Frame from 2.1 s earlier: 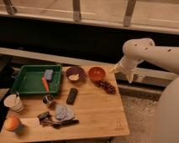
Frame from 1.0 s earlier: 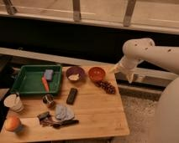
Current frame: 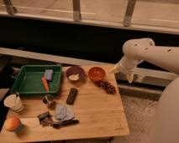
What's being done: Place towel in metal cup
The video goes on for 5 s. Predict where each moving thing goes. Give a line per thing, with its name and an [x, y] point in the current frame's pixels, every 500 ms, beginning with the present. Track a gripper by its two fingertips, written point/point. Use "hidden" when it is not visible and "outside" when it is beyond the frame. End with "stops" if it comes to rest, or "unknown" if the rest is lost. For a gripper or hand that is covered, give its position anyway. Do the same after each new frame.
robot's right gripper: [113, 73]/[132, 81] [106, 74]/[125, 80] [90, 80]/[109, 83] [87, 81]/[107, 84] [77, 87]/[96, 88] [65, 96]/[85, 96] [63, 98]/[83, 97] [59, 106]/[78, 104] [59, 106]/[79, 104] [60, 108]/[78, 109] [60, 109]/[78, 110]

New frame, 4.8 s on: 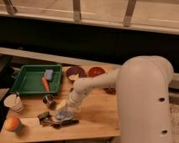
light blue-grey towel: [64, 113] [64, 113] [64, 113] [64, 113] [64, 113] [64, 113] [63, 114] [61, 112] [58, 102] [55, 99] [51, 100]
robot's right gripper: [60, 109]/[77, 110] [60, 109]/[78, 110] [54, 106]/[73, 106] [52, 101]/[73, 100] [53, 106]/[73, 105] [54, 112]/[72, 113] [61, 113]/[68, 113] [64, 111]/[65, 111] [61, 99]/[62, 99] [57, 95]/[58, 95] [53, 96]/[54, 96]

